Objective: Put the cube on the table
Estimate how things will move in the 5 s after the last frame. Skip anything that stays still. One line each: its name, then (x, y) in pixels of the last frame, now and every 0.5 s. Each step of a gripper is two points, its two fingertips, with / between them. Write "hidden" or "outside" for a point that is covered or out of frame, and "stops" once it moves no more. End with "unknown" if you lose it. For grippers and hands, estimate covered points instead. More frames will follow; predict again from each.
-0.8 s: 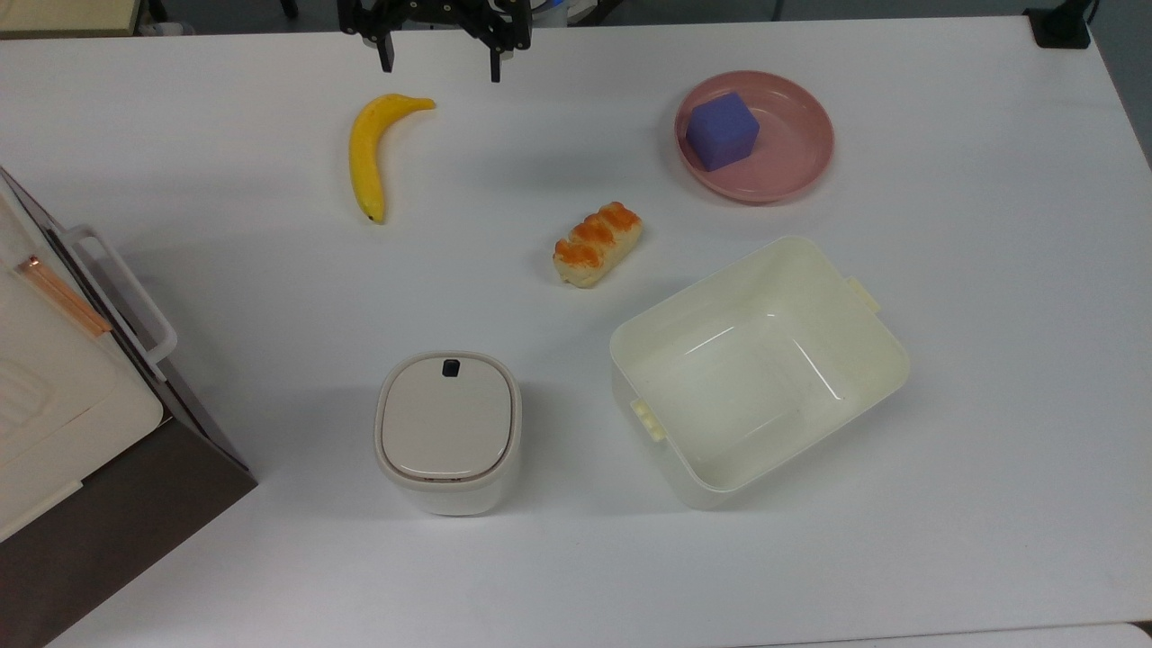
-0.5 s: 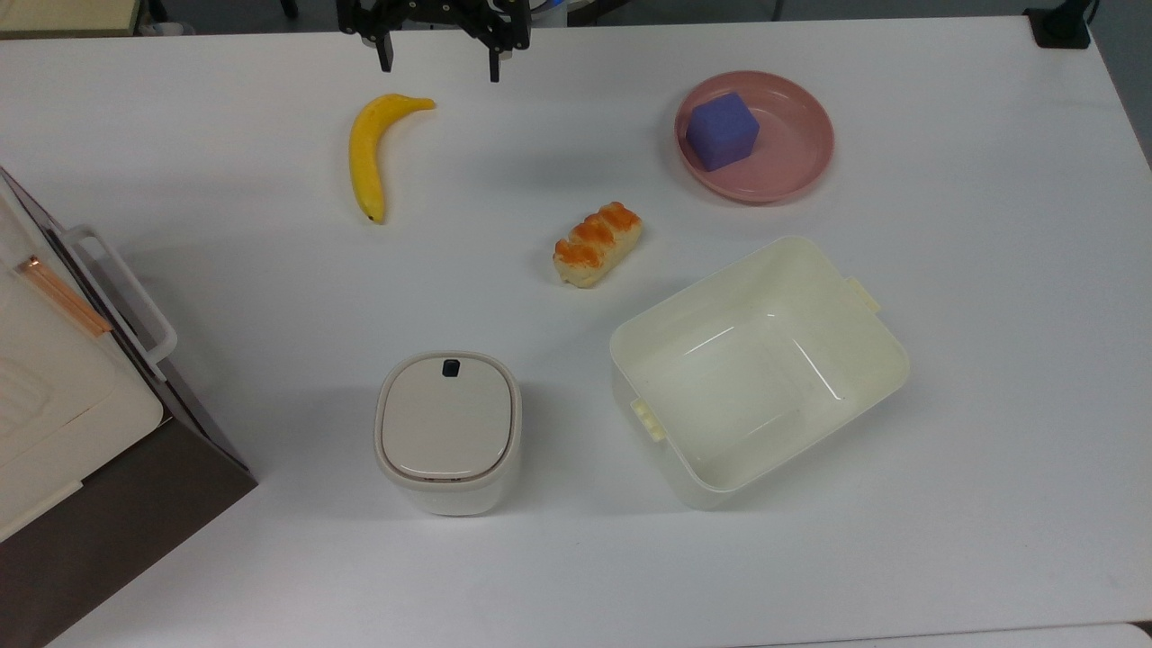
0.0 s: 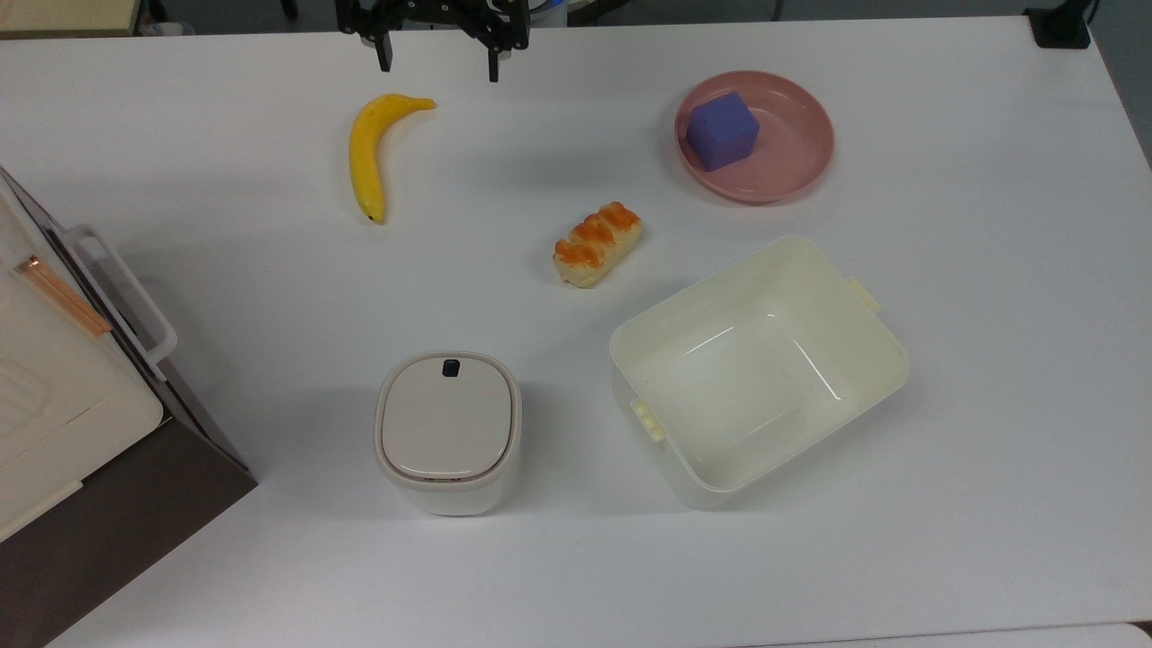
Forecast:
gripper: (390, 64)/(488, 74) (390, 64)/(488, 74) (392, 68)/(489, 77) (392, 72)/(490, 78) (388, 78)/(486, 78) (386, 83)/(485, 88) (463, 106)/(554, 93) (604, 104)/(675, 74) (682, 94)/(741, 59) (695, 130)/(753, 103) (705, 129)/(740, 113)

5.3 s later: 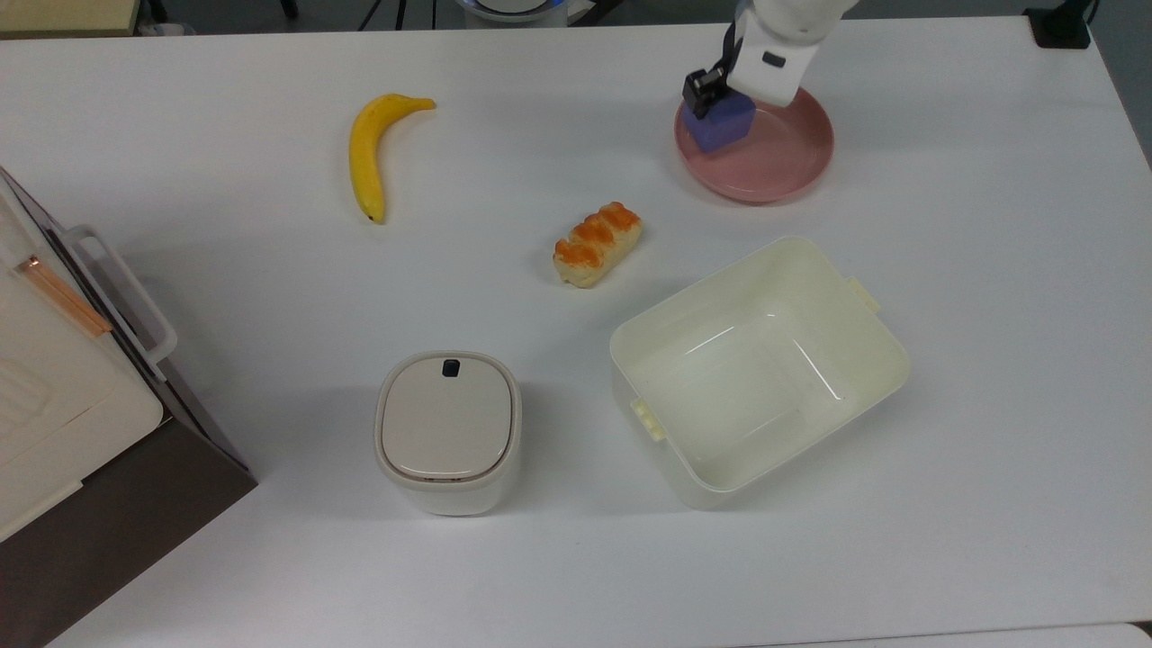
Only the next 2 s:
purple cube: (718, 115) (637, 138) (504, 195) (430, 301) (430, 301)
gripper: (701, 110)/(737, 94) (633, 124)/(672, 110) (477, 180)/(521, 169) (393, 199)/(478, 189) (393, 118)/(488, 123)

